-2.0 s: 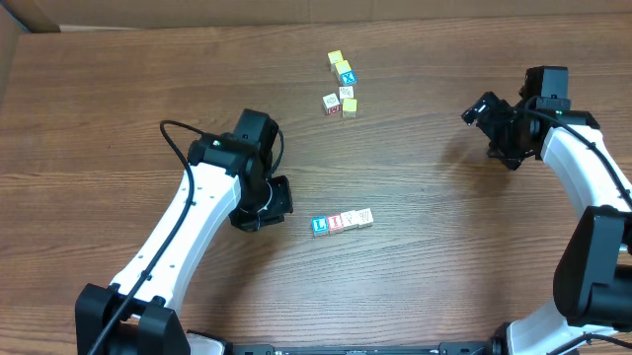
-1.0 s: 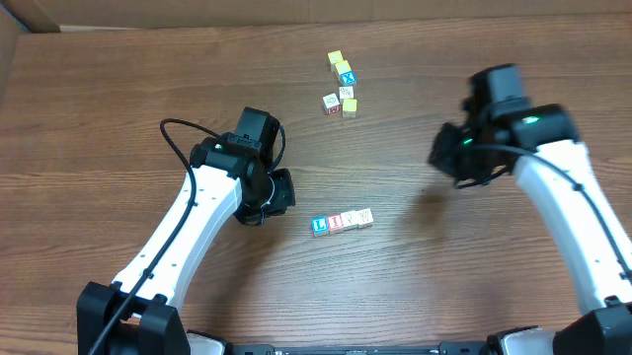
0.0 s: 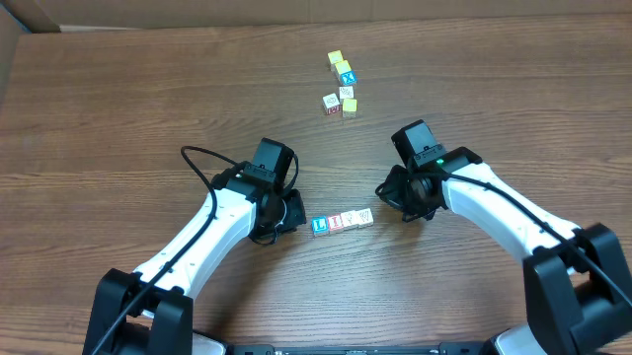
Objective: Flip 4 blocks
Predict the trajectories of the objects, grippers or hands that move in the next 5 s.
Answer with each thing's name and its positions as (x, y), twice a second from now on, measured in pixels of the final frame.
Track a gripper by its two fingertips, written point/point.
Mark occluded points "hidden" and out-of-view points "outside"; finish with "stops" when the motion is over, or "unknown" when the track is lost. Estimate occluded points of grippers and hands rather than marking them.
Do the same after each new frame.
robot's left gripper: (292, 224)/(292, 224) (303, 229)/(303, 229) (302, 228)/(302, 228) (302, 228)/(302, 228) (304, 227)/(304, 227) (306, 221)/(306, 221) (305, 213)/(305, 213) (303, 212)/(303, 212) (303, 216)/(303, 216) (293, 202)/(293, 202) (285, 189)/(287, 189)
robot's right gripper: (394, 202)/(394, 202) (386, 204)/(386, 204) (386, 203)/(386, 203) (376, 211)/(376, 211) (374, 211)/(374, 211) (374, 209)/(374, 209) (373, 211)/(373, 211) (371, 211)/(375, 214) (374, 210)/(377, 212) (370, 182)/(370, 182) (366, 201)/(366, 201)

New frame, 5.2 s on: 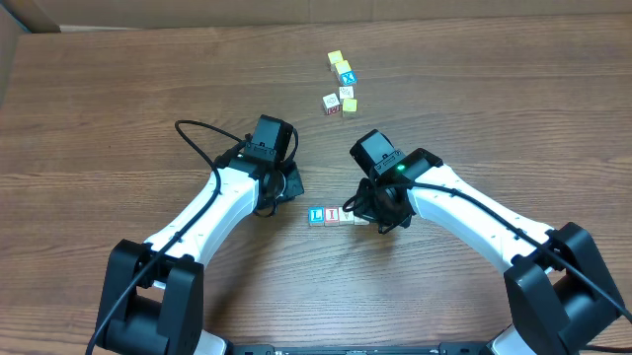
robot's left gripper: (284, 191)/(286, 190) (281, 193)/(283, 193) (282, 193)/(282, 193) (282, 193)/(282, 193) (282, 203)/(282, 203) (293, 211)/(294, 211) (299, 220)/(299, 219) (299, 217)/(299, 217) stops
robot's right gripper: (371, 216)/(371, 216) (359, 232)/(359, 232) (363, 229)/(363, 229) (364, 227)/(364, 227) (369, 216)/(369, 216) (378, 205)/(378, 205) (379, 208)/(379, 208) (375, 207)/(375, 207) (376, 205)/(378, 206) (378, 206)/(378, 206) (380, 211)/(380, 211)

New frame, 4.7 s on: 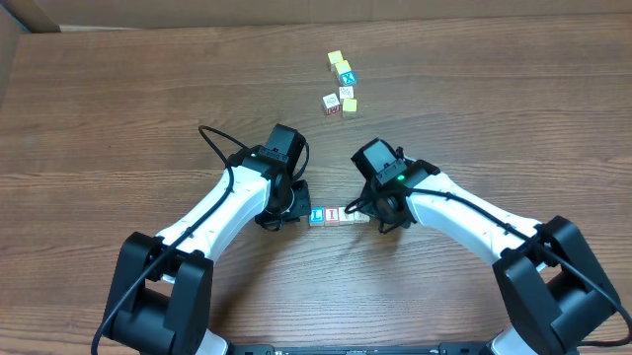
blue letter L block: (316, 216) (316, 216) (316, 216) (316, 216) (316, 216) (316, 216) (316, 216) (316, 214) (316, 208) (318, 201) (320, 197)
white letter W block: (361, 214) (361, 214) (361, 214) (361, 214) (361, 214) (361, 214) (361, 214) (361, 215) (359, 218) (353, 224) (348, 228)
robot's left gripper: (294, 217)/(294, 217) (298, 213)/(298, 213) (297, 219)/(297, 219) (300, 218)/(300, 218) (300, 219)/(301, 219) (303, 217)/(303, 217) (304, 217)/(304, 217) (304, 215)/(304, 215) (304, 206)/(304, 206) (305, 193)/(305, 193) (307, 189)/(307, 189)
robot's right gripper: (380, 210)/(380, 210) (379, 210)/(379, 210) (379, 210)/(379, 210) (379, 210)/(379, 210) (379, 210)/(379, 210) (379, 209)/(379, 209) (373, 210)/(373, 210) (372, 212)/(372, 212) (370, 216)/(370, 216) (362, 227)/(362, 227) (355, 235)/(355, 235)

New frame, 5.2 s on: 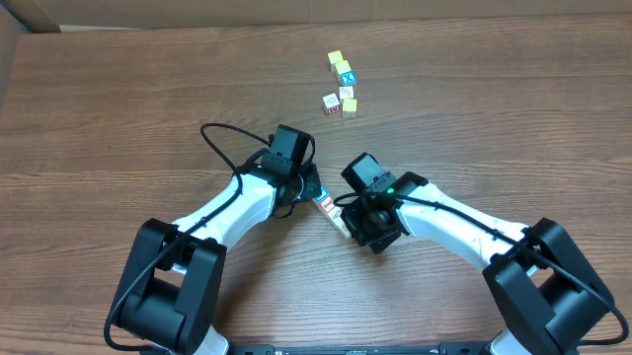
white block with cone picture: (338, 218) (324, 220) (324, 221) (323, 222) (319, 229) hidden hidden hidden hidden hidden hidden
white letter W block: (347, 229) (326, 235) (325, 235) (322, 237) (315, 243) hidden hidden hidden hidden hidden hidden
robot's left gripper: (308, 187)/(308, 187) (314, 182)/(314, 182) (314, 182)/(314, 182) (316, 183)/(316, 183) (319, 189)/(320, 189) (317, 176)/(317, 176) (250, 150)/(250, 150) (236, 161)/(236, 161) stops
robot's right gripper: (352, 236)/(352, 236) (328, 244)/(328, 244) (328, 245)/(328, 245) (330, 247)/(331, 248) (331, 246)/(331, 246) (339, 232)/(339, 232) (317, 219)/(317, 219) (295, 238)/(295, 238) (290, 248)/(290, 248) (299, 246)/(299, 246) (305, 245)/(305, 245)

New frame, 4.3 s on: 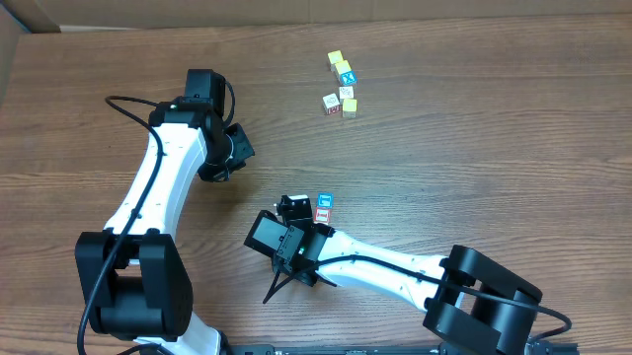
robot's left gripper: (237, 165)/(237, 165) (237, 165)/(237, 165) (237, 165)/(237, 165) (277, 152)/(277, 152) (320, 171)/(320, 171) (324, 175)/(324, 175) (323, 179)/(323, 179) (322, 185)/(322, 185) stops
robot's right gripper: (295, 247)/(295, 247) (304, 245)/(304, 245) (306, 243)/(306, 243) (320, 242)/(320, 242) (323, 263)/(323, 263) (323, 271)/(323, 271) (320, 269)/(320, 269) (319, 265)/(319, 265) (320, 265)/(320, 265) (320, 261)/(320, 261) (324, 260)/(324, 260)

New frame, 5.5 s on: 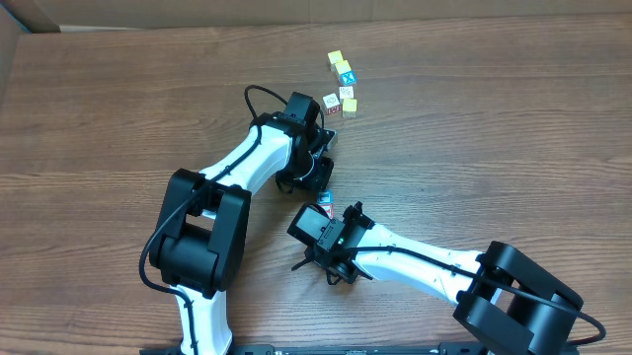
robot's left gripper: (322, 187)/(322, 187) (319, 182)/(326, 183) (320, 174)/(331, 177) (296, 139)/(311, 137) (257, 148)/(275, 143) stops
robot's right gripper: (330, 257)/(330, 257) (330, 256)/(330, 256) (328, 262)/(328, 262) (316, 238)/(340, 242) (311, 241)/(337, 241) (313, 239)/(335, 238) (316, 240)/(334, 240) (318, 242)/(337, 241) (320, 243)/(337, 242) stops

